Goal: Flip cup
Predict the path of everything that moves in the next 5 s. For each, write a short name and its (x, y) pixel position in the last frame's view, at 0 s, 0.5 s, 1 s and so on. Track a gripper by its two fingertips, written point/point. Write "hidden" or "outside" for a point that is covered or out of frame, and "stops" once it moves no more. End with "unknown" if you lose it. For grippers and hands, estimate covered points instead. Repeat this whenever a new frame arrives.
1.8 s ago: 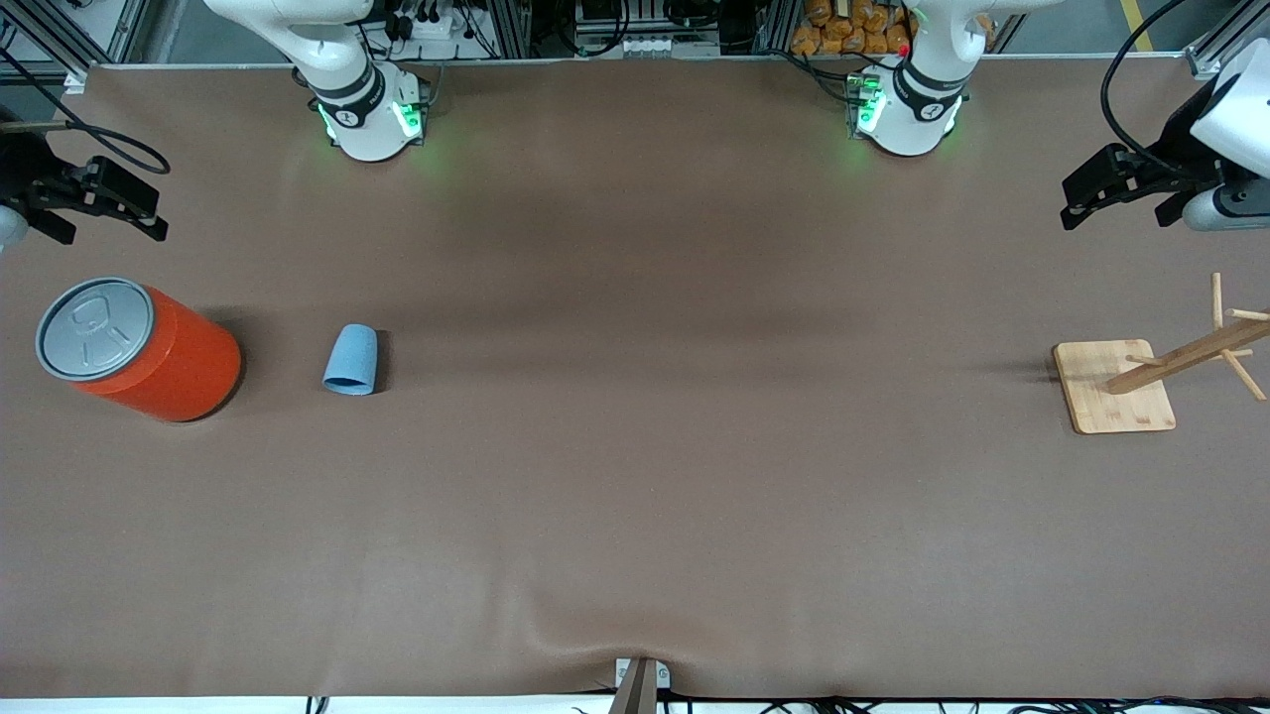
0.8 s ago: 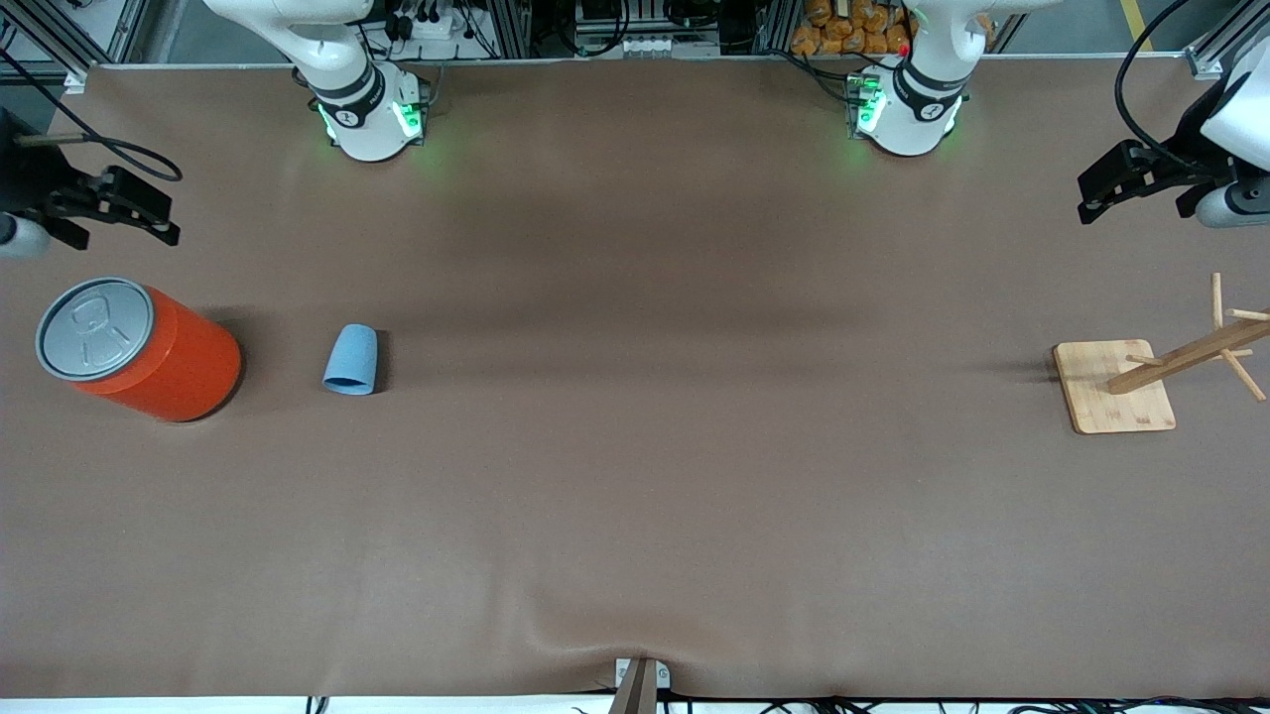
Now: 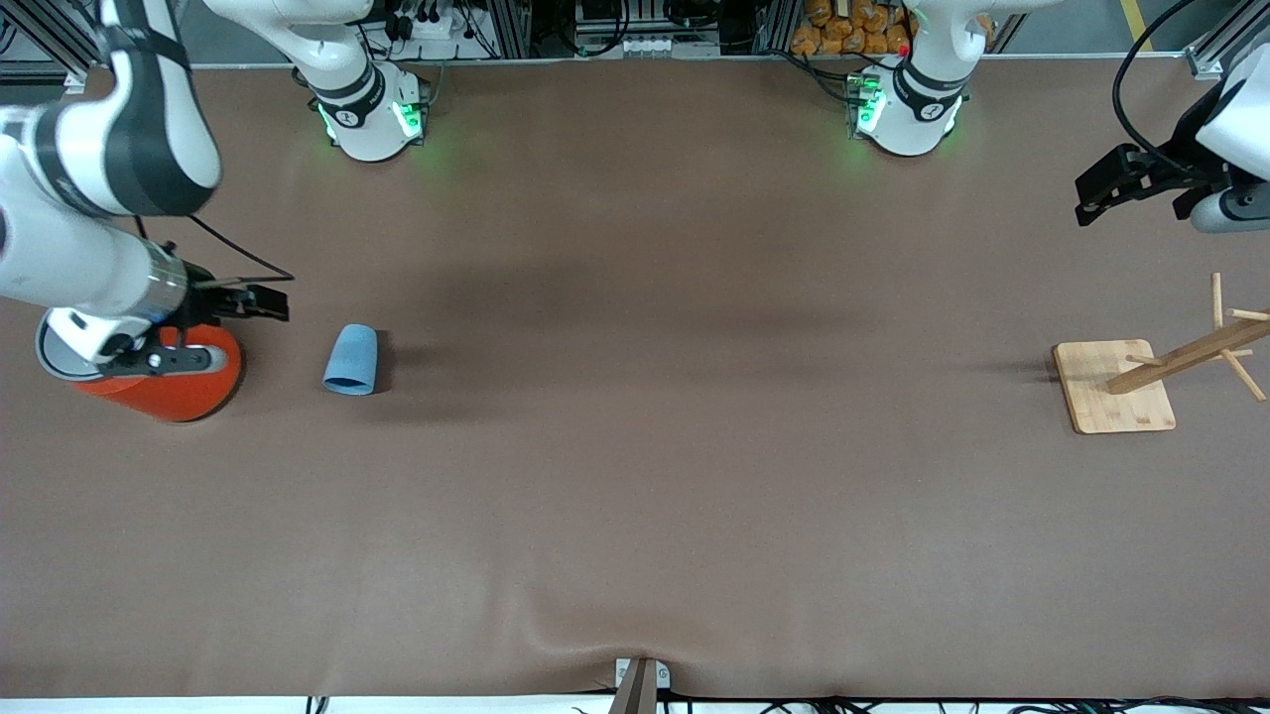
light blue cup: (351, 361) (351, 361) (351, 361) (355, 361) (376, 362) (411, 361) (569, 333) (643, 319) (653, 320) (663, 321) (671, 322)
robot's right gripper: (216, 317)/(280, 312) (291, 338)/(346, 331) (316, 360)/(367, 352) (314, 369)/(362, 364) (323, 371)/(365, 366) (382, 378)/(426, 359) (553, 355)/(578, 313) (659, 338)/(655, 297) (676, 344)/(670, 306) stops

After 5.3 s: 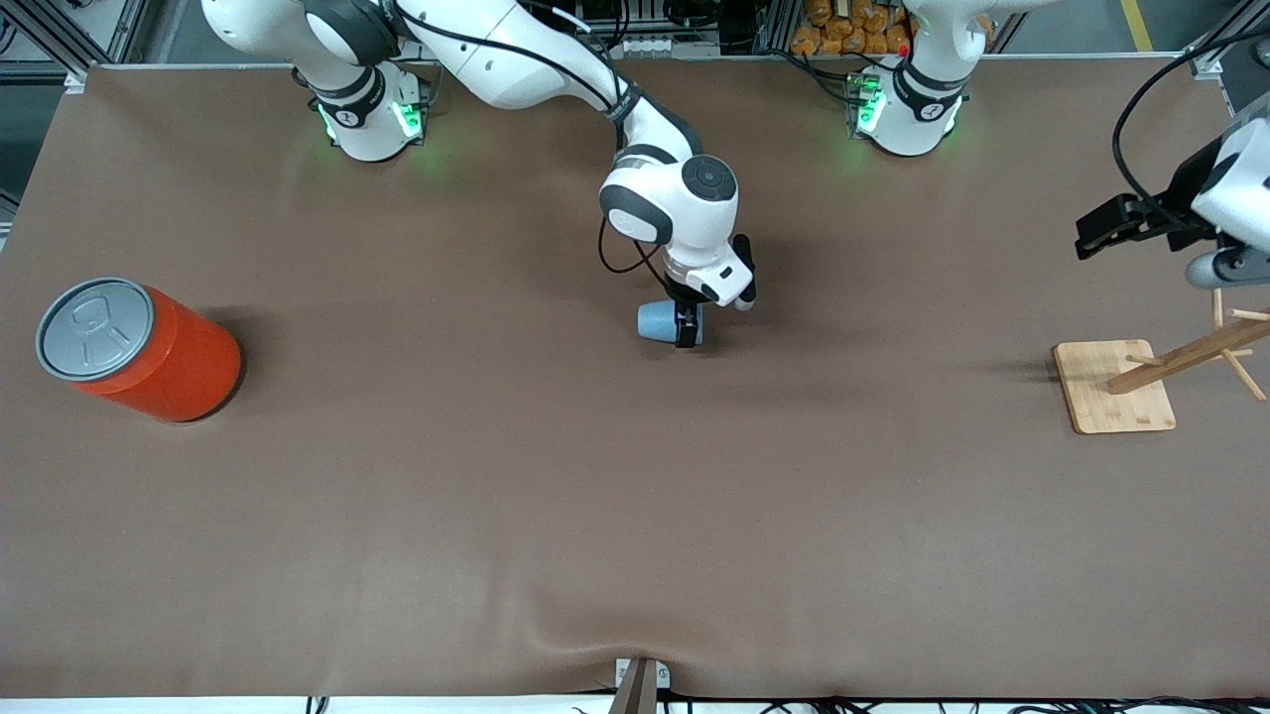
robot's left gripper: (1082, 252)/(1166, 244) (1027, 285)/(1104, 281) (900, 330)/(958, 333) (812, 339)/(860, 340) (766, 326)/(800, 324) (750, 312)/(770, 316) (742, 319)/(753, 325) (725, 318)/(734, 323) (704, 316)/(712, 320) (683, 316)/(690, 319) (679, 319)/(682, 320)
robot's right gripper: (680, 345)/(677, 302) (674, 333)/(672, 287) (637, 323)/(648, 271) (458, 418)/(499, 364) (330, 425)/(386, 381) (236, 348)/(313, 347) (106, 234)/(178, 246) (134, 244)/(205, 256) (116, 250)/(186, 264) (113, 251)/(184, 264) (93, 255)/(172, 262)

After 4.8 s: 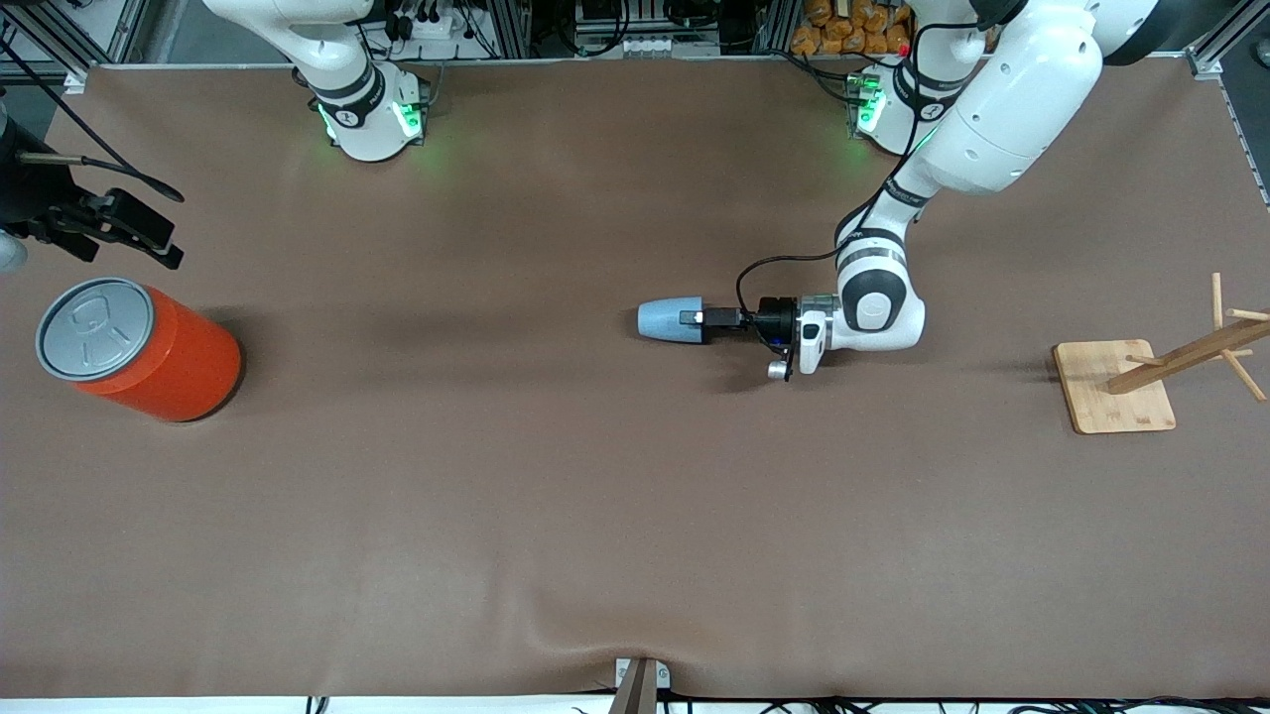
light blue cup: (671, 319) (671, 326) (751, 348) (861, 377) (925, 397) (949, 409) (973, 421) stops
robot's left gripper: (680, 318)/(685, 319) (679, 321)/(680, 321) (699, 339)/(700, 339) (831, 376)/(833, 375) (976, 412)/(978, 412) (990, 428)/(993, 429) (970, 422)/(973, 422) (959, 417)/(962, 417) (961, 423)/(1003, 422) (1051, 378)/(1127, 373) (1090, 296)/(1176, 290)

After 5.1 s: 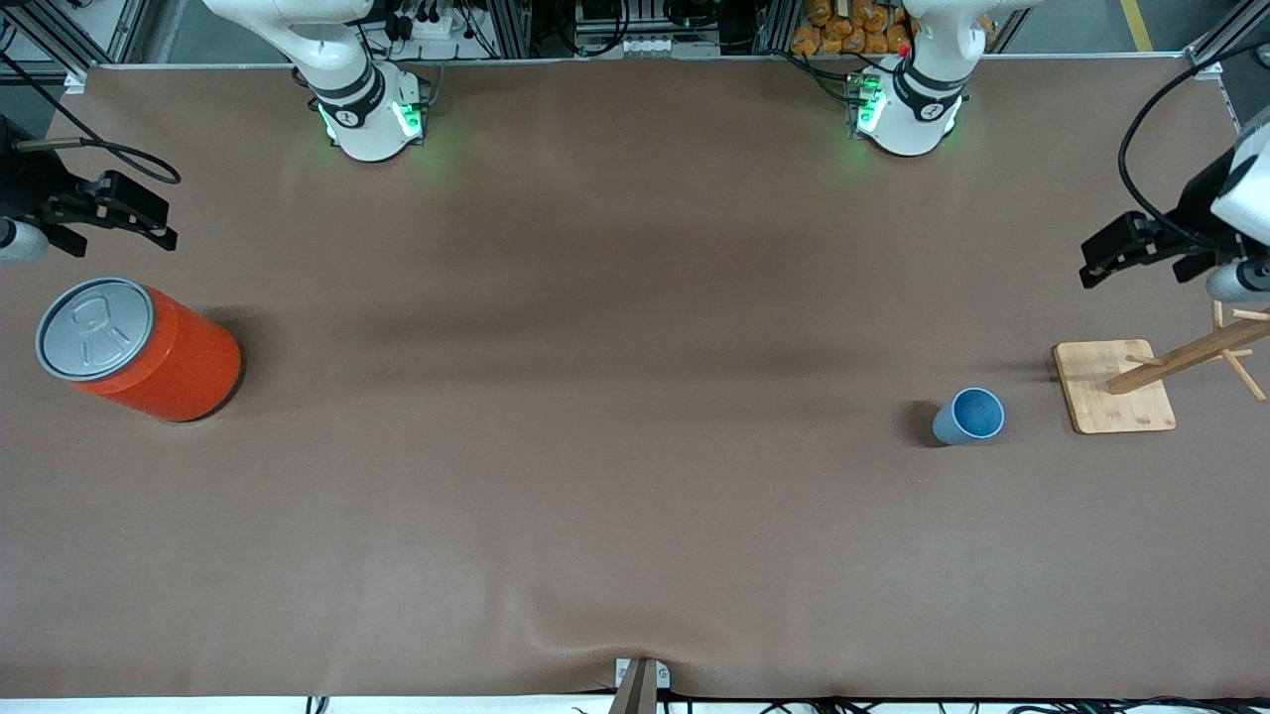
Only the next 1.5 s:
robot's left gripper: (1086, 281)/(1172, 275) (1073, 262)/(1156, 255) (1091, 257)/(1177, 250) (1092, 252)/(1178, 244)

